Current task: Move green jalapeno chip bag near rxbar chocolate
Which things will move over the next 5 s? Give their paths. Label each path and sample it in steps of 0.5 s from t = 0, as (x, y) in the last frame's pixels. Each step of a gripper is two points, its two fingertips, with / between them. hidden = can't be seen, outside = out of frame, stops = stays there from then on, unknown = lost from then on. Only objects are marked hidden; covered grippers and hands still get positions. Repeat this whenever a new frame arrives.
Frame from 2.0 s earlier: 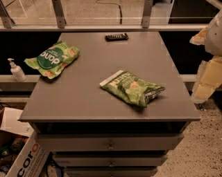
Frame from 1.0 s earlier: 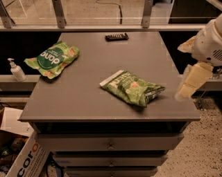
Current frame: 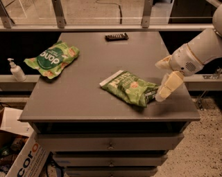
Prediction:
green jalapeno chip bag: (131, 88) (130, 86) (129, 84) (128, 80) (134, 66) (139, 54) (139, 53) (147, 39) (153, 30) (156, 26) (154, 26)
robot gripper with yellow fingers: (156, 65)/(158, 99) (153, 70)/(154, 96) (151, 76)/(150, 93) (149, 77)/(148, 86) (152, 61)/(150, 68) (155, 48)/(153, 55) (155, 48)/(153, 55) (162, 35)/(160, 41) (167, 27)/(165, 33) (169, 24)/(167, 29) (166, 24)/(163, 30)

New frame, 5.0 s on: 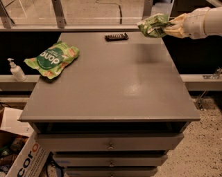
green jalapeno chip bag: (154, 26) (153, 24) (151, 25) (147, 28) (142, 32) (139, 34) (137, 35) (138, 36) (138, 40) stops
robot gripper with yellow fingers: (166, 24)/(163, 30) (163, 23)/(161, 29) (160, 24)/(157, 30) (156, 26)/(153, 33) (150, 30)/(147, 37) (146, 34)/(143, 40) (144, 35)/(141, 41) (145, 34)/(141, 42) (145, 30)/(141, 46) (154, 21)/(144, 53) (162, 17)/(148, 55)

